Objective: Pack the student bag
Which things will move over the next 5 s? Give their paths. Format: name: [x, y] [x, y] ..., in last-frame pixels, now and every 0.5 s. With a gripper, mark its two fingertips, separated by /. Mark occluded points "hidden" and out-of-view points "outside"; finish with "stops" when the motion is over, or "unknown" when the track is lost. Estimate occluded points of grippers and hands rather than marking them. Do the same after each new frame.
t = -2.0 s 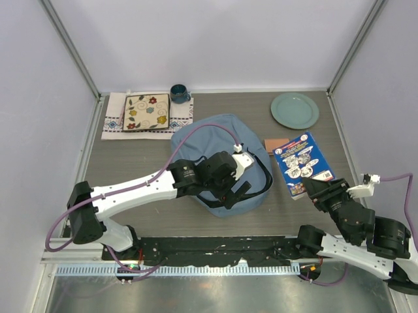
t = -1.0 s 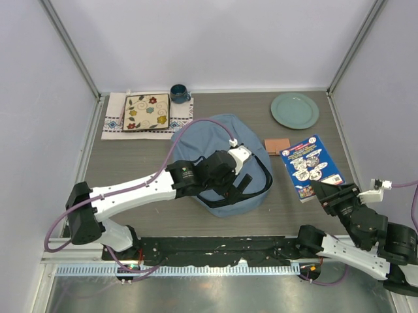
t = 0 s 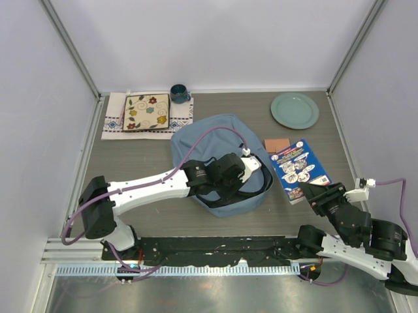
blue fabric backpack: [223, 164] [222, 164] [221, 163] [220, 163] [219, 163] [215, 164] [213, 165] [212, 167] stops
blue illustrated book: [300, 171] [293, 175] [295, 179] [258, 186] [242, 174] [225, 165] [212, 162] [213, 169] [216, 171] [210, 167] [208, 166]
robot's left gripper: [234, 193]/[234, 193] [224, 176]/[225, 176] [220, 166]/[221, 166] [220, 160]/[220, 160] [225, 163]/[225, 163] [221, 161]/[221, 161] [217, 160]/[218, 160] [210, 165]/[211, 165] [211, 167]/[211, 167] [213, 169]/[214, 169] [213, 172]/[213, 173]
robot's right gripper: [299, 183]/[302, 187] [293, 186]/[295, 190] [300, 190]/[302, 193] [264, 196]/[265, 200] [248, 185]/[250, 189] [226, 172]/[228, 176] [214, 169]/[216, 173] [222, 178]/[231, 188] [234, 183]/[234, 183] [224, 182]/[224, 182] [218, 174]/[221, 178]

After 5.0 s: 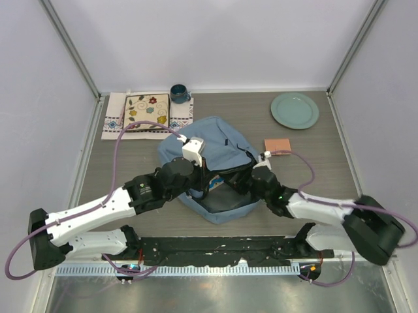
robot's left gripper: [213, 173]/[213, 174] [224, 183]/[227, 184] [216, 194]/[234, 202] [174, 185]/[197, 187] [158, 191]/[181, 190] [163, 191]/[185, 186] [173, 191]/[190, 182] [176, 186]/[188, 177] [181, 184]/[185, 182] stops
robot's right gripper: [220, 174]/[225, 179] [258, 185]/[263, 192] [272, 192]/[280, 200] [254, 188]/[264, 198] [255, 192]/[257, 194] [257, 179]/[266, 185] [253, 176]/[263, 181] [223, 187]/[234, 189] [202, 191]/[214, 189] [189, 194]/[202, 190] [183, 193]/[195, 188]

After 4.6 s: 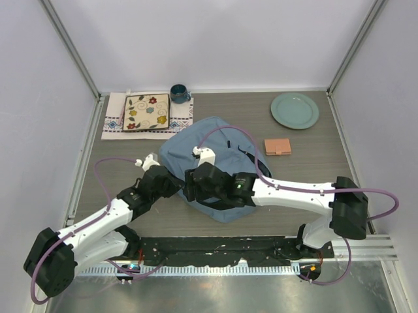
robot's left gripper: [182, 183]/[183, 182] [181, 183]/[184, 181] [181, 183]/[183, 182] [183, 183]/[185, 182] [183, 182]/[184, 181] [177, 179]/[178, 179] [166, 186]/[178, 177] [166, 201]/[175, 187] [171, 203]/[186, 191] [186, 208]/[201, 196] [195, 200]/[195, 200]
robot's right gripper: [185, 192]/[198, 188] [184, 193]/[194, 189] [188, 192]/[191, 192] [192, 191]/[192, 191] [195, 192]/[195, 191] [213, 197]/[213, 197] [217, 199]/[217, 199] [214, 201]/[214, 200] stops

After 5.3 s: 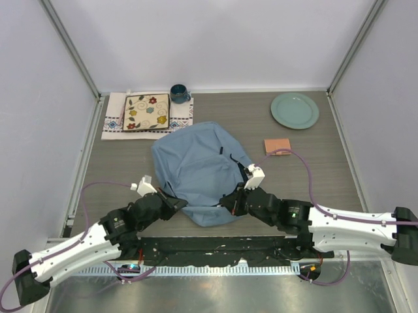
blue fabric backpack: [202, 173] [199, 176] [199, 176] [199, 176] [199, 176] [197, 177] [195, 177] [195, 177] [195, 177] [195, 177] [197, 180]
robot's left gripper: [184, 201]/[185, 201] [166, 205]/[179, 196] [181, 216]/[197, 207] [195, 221]/[209, 207] [202, 215]/[203, 213] [192, 215]/[192, 215] [173, 222]/[184, 214] [190, 197]/[215, 203] [214, 200]/[234, 217] [226, 208]/[237, 220] [227, 217]/[227, 218]
robot's right gripper: [222, 199]/[222, 199] [228, 202]/[228, 202] [226, 202]/[226, 202] [227, 202]/[227, 202] [228, 204]/[228, 204] [240, 198]/[240, 198] [246, 194]/[247, 194] [245, 194]/[245, 194] [245, 193]/[246, 193] [246, 192]/[246, 192] [245, 188]/[245, 188]

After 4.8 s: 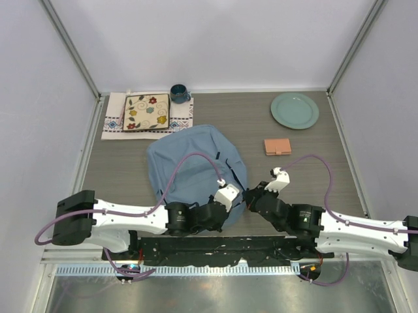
blue fabric backpack: [197, 179] [197, 182] [197, 184] [197, 184] [197, 185] [199, 189] [202, 190] [205, 188] [208, 189] stops
robot's left gripper: [228, 216]/[228, 216] [222, 223]/[222, 223] [201, 218]/[219, 229] [216, 204]/[237, 216] [230, 215]/[230, 215] [231, 229]/[232, 229] [230, 231]/[232, 232] [198, 202]/[221, 208] [188, 183]/[212, 187] [182, 182]/[207, 186] [202, 162]/[227, 168]
robot's right gripper: [245, 192]/[246, 192] [244, 182]/[244, 182] [232, 183]/[232, 183] [233, 183]/[234, 183] [237, 183]/[237, 183] [236, 180]/[236, 180] [236, 177]/[236, 177] [253, 174]/[254, 175] [252, 174]/[264, 181] [242, 179]/[255, 184] [247, 183]/[249, 183]

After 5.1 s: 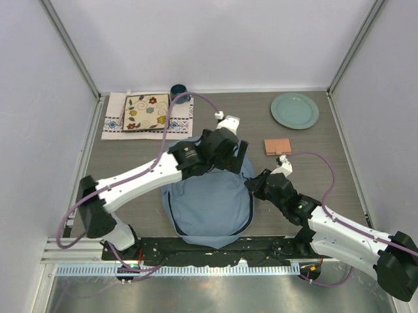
robot's left gripper: [215, 154]/[239, 163] [222, 161]/[241, 175] [225, 165]/[241, 178] [232, 167]/[240, 174] [238, 173]/[238, 173] [231, 169]/[231, 169] [201, 170]/[201, 170] [179, 174]/[179, 174] [158, 183]/[179, 183] [142, 192]/[165, 187] [136, 191]/[158, 186]
robot's right gripper: [247, 183]/[249, 183] [247, 182]/[249, 183] [247, 182]/[249, 183] [248, 182]/[249, 183] [248, 183]/[250, 184] [249, 183]/[251, 184] [252, 184]/[254, 185] [251, 183]/[252, 184] [250, 178]/[263, 185] [260, 178]/[276, 186] [270, 152]/[291, 163]

